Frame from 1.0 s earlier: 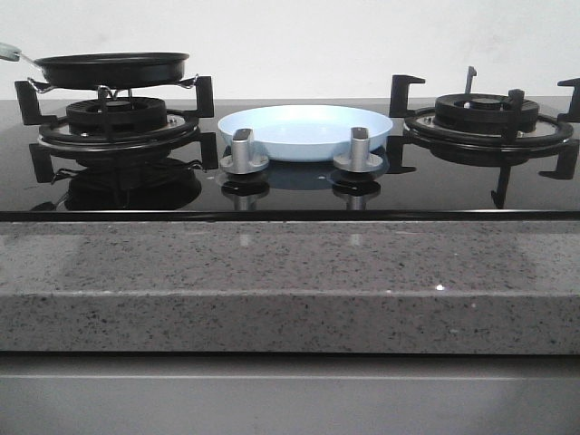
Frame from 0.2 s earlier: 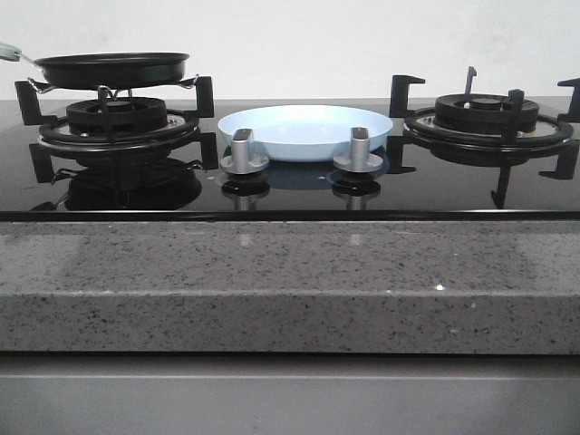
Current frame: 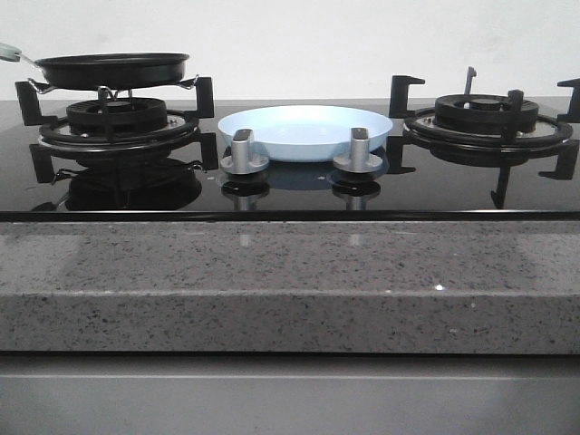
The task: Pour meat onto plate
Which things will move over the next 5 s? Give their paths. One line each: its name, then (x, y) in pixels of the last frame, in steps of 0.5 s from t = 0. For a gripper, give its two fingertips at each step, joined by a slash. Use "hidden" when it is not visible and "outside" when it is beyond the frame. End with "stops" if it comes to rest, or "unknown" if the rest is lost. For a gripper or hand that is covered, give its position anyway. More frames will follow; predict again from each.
robot's right gripper: outside outside outside outside outside outside outside (357, 67)/(396, 67) (358, 89)/(390, 88) (361, 91)/(393, 93) (358, 117)/(381, 118)

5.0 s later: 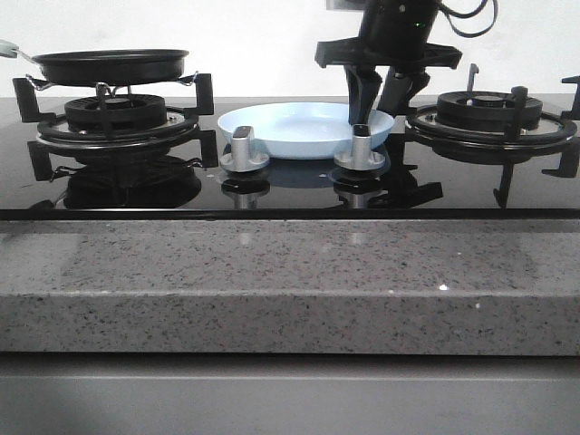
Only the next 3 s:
light blue plate: (305, 131) (298, 86) (291, 41) (293, 81) (294, 96) stops
robot's right gripper: (358, 117)/(380, 118) (369, 105)/(372, 105) (375, 8)/(377, 8) (385, 61)/(387, 62) (392, 67)/(395, 68) stops

